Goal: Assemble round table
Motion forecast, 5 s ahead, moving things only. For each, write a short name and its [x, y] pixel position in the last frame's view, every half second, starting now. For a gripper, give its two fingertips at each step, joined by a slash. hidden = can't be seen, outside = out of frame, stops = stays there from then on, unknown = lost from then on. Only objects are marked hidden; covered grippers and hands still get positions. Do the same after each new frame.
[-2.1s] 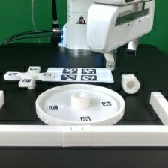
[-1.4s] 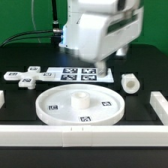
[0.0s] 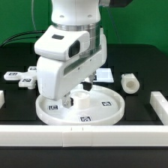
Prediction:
white round tabletop: [80, 105] [80, 105] [80, 105] [82, 104] [89, 104] [103, 105] [111, 106] stops
gripper: [70, 104]/[86, 90] [67, 108]/[82, 94] [73, 108]/[87, 94] [75, 106]/[84, 97] [80, 106]/[89, 97] [98, 108]/[105, 98] [105, 108]/[111, 99] [101, 107]/[111, 93] [100, 76]/[117, 68] [120, 74]/[138, 68] [120, 73]/[141, 68]

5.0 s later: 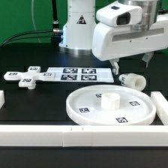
white cylindrical table leg: [133, 82] [133, 82] [133, 82] [133, 82] [133, 82] [132, 82] [131, 79] [130, 73] [128, 62] [126, 59] [126, 66]
gripper: [120, 73]/[141, 68] [122, 73]/[144, 67] [127, 71]/[149, 67] [124, 73]/[146, 70] [123, 80]/[145, 79] [121, 84]/[144, 82] [126, 85]/[140, 83] [126, 71]/[140, 69] [126, 65]/[139, 59] [123, 60]/[137, 54] [121, 64]/[136, 59]

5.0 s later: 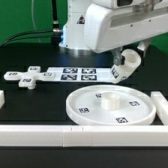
white round tabletop: [111, 106] [111, 106] [111, 106] [111, 106] [111, 106] [111, 106] [111, 106] [111, 106] [108, 105] [102, 105] [96, 106]
white cylindrical table leg: [126, 66] [118, 65] [100, 70] [96, 69] [105, 69] [117, 69] [120, 71] [115, 75] [111, 77] [105, 80] [98, 81]
gripper: [121, 64]/[136, 59] [111, 57]/[128, 54] [83, 60]/[100, 60] [89, 58]/[106, 57] [109, 55]/[126, 53] [110, 57]/[127, 56] [113, 60]/[130, 58] [106, 64]/[123, 62] [105, 66]/[121, 64] [92, 69]/[110, 68] [81, 70]/[103, 70]

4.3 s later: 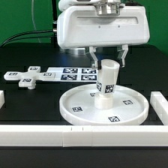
white round tabletop: [104, 105] [98, 106] [92, 106] [87, 107] stops
white cylindrical table leg: [108, 80] [101, 81] [94, 82] [89, 82] stops
gripper: [101, 69]/[118, 67] [81, 70]/[99, 70] [82, 67]/[110, 65] [82, 58]/[112, 56] [78, 61]/[107, 59] [91, 62]/[118, 57] [84, 64]/[111, 58] [76, 69]/[101, 64] [70, 72]/[95, 67] [69, 71]/[93, 66] [78, 69]/[102, 62]

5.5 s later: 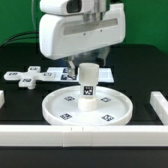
white round tabletop: [87, 107] [88, 107] [90, 106] [91, 107] [96, 106] [101, 105] [104, 105] [108, 105] [111, 104] stops
white cylindrical table leg: [89, 82] [89, 82] [91, 82] [92, 82] [97, 81] [101, 82] [102, 82] [108, 81] [113, 81] stops
gripper: [76, 73]/[99, 66] [75, 77]/[96, 69] [84, 76]/[96, 71] [84, 75]/[99, 71] [87, 73]/[106, 71] [92, 72]/[110, 73] [96, 71]/[108, 74] [110, 69]/[113, 75] [111, 68]/[116, 76] [106, 69]/[123, 74] [106, 70]/[135, 70]

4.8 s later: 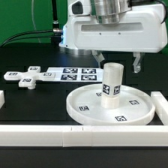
white round tabletop: [111, 105] [111, 106] [112, 107] [112, 108] stops
white cylindrical table leg: [113, 82] [113, 83] [113, 84] [114, 85] [114, 85] [113, 85] stops
gripper: [106, 69]/[133, 71] [105, 71]/[135, 69] [105, 72]/[134, 66] [107, 74]/[130, 66] [126, 74]/[135, 65] [127, 77]/[125, 67] [127, 81]/[113, 72] [118, 83]/[106, 73] [116, 81]/[109, 75] [113, 82]/[110, 75] [107, 81]/[117, 75]

